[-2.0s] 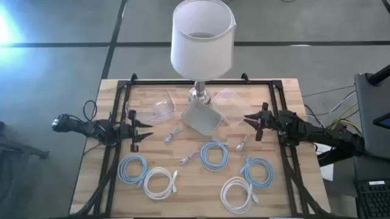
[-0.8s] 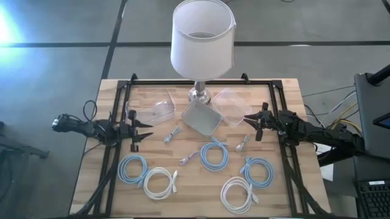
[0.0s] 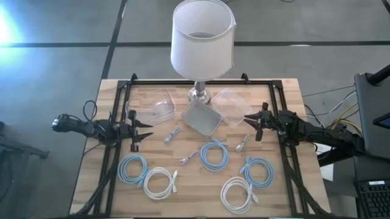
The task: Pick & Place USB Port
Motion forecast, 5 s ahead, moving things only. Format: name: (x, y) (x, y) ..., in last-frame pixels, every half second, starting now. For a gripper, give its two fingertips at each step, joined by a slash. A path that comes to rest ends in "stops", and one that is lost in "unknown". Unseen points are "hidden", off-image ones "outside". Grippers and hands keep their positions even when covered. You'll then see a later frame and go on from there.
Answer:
robot's right gripper: (243, 119)/(244, 117) (243, 119)/(244, 117) (243, 119)/(244, 117) (243, 119)/(244, 117) (243, 119)/(244, 117) (243, 119)/(244, 117) (243, 119)/(244, 117) (243, 119)/(244, 117) (243, 119)/(244, 118) (249, 106)/(250, 104) (254, 101)/(256, 97)

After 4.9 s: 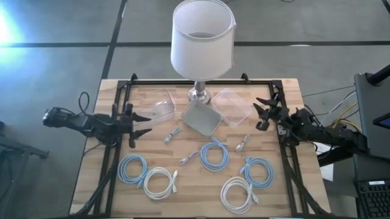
coiled blue cable: (133, 170) (133, 170) (133, 170) (133, 170) (140, 161) (146, 153) (153, 144) (152, 129) (152, 115) (151, 104) (149, 107)
coiled white cable: (160, 183) (160, 183) (160, 183) (160, 183) (166, 183) (173, 183) (179, 182) stops
robot's left gripper: (153, 121)/(154, 130) (147, 136)/(147, 144) (140, 153)/(139, 160) (141, 155)/(140, 162) (141, 159)/(141, 161) (142, 154)/(142, 154) (151, 128)/(151, 128) (147, 99)/(147, 100) (137, 91)/(138, 92) (141, 96)/(141, 97) (140, 100)/(141, 100)
robot's right gripper: (253, 102)/(255, 98) (246, 101)/(249, 94) (232, 100)/(236, 93) (227, 97)/(230, 89) (221, 97)/(225, 89) (218, 98)/(221, 90) (218, 98)/(221, 90) stops

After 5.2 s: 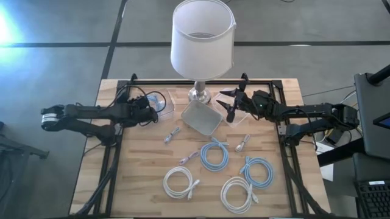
robot's left gripper: (139, 99)/(141, 100) (137, 96)/(143, 101) (146, 91)/(151, 96) (163, 100)/(167, 107) (168, 105)/(171, 112) (170, 110)/(173, 117) stops
robot's right gripper: (216, 100)/(219, 93) (216, 100)/(219, 93) (216, 100)/(219, 93) (215, 108)/(217, 101) (217, 124)/(217, 117) (219, 140)/(218, 133) (221, 143)/(222, 136) (217, 147)/(218, 140) (217, 148)/(218, 142) (217, 147)/(218, 144) (217, 147)/(217, 146)

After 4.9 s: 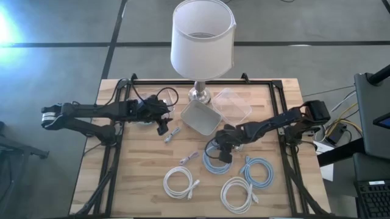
coiled blue cable: (217, 159) (211, 155) (200, 139) (199, 137) (197, 135) (196, 133) (195, 131) (194, 130) (187, 126) (175, 119) (161, 111)
robot's left gripper: (170, 111)/(173, 118) (173, 117)/(175, 124) (180, 119)/(182, 125) (191, 123)/(192, 129) (192, 123)/(192, 129) (192, 123)/(192, 128) (191, 125)/(191, 126) (190, 125)/(190, 126) (183, 121)/(183, 123) (163, 107)/(164, 109) (151, 101)/(152, 102)
robot's right gripper: (217, 148)/(218, 147) (211, 144)/(212, 142) (205, 126)/(205, 123) (202, 125)/(203, 122) (200, 124)/(200, 121) (197, 123)/(198, 120) (197, 125)/(198, 119) (196, 129)/(197, 122) (198, 131)/(198, 124) stops

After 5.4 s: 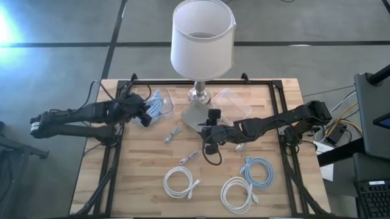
robot's left gripper: (148, 103)/(149, 105) (149, 103)/(150, 104) (152, 103)/(153, 104) (157, 104)/(158, 105) (157, 107)/(158, 108) (151, 102)/(154, 106) (146, 102)/(150, 107) (145, 99)/(149, 104) (151, 99)/(155, 105) (161, 102)/(163, 108) (161, 103)/(164, 109)
robot's right gripper: (198, 131)/(199, 125) (198, 131)/(198, 125) (198, 131)/(198, 126) (198, 130)/(198, 125) (198, 130)/(198, 125) (198, 131)/(199, 125) (198, 135)/(200, 127) (202, 136)/(204, 128) (211, 141)/(213, 133) (222, 144)/(225, 138) (235, 151)/(238, 145)

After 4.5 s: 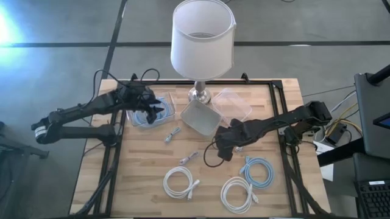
coiled blue cable: (258, 172) (258, 172) (258, 172) (258, 172) (258, 172) (257, 171) (255, 166) (252, 161) (247, 158) (237, 155) (227, 150)
robot's left gripper: (161, 102)/(163, 108) (161, 103)/(164, 109) (161, 102)/(164, 108) (161, 102)/(164, 108) (161, 102)/(164, 108) (162, 101)/(165, 107) (163, 100)/(165, 106) (163, 100)/(165, 106) (163, 100)/(165, 106) (163, 100)/(165, 106) (168, 104)/(169, 111)
robot's right gripper: (222, 144)/(225, 138) (235, 151)/(238, 145) (245, 161)/(250, 156) (244, 167)/(251, 164) (243, 171)/(250, 170) (241, 169)/(248, 168) (239, 167)/(246, 166) (240, 165)/(243, 163) (238, 166)/(239, 165) (229, 166)/(230, 165) (221, 162)/(221, 161)

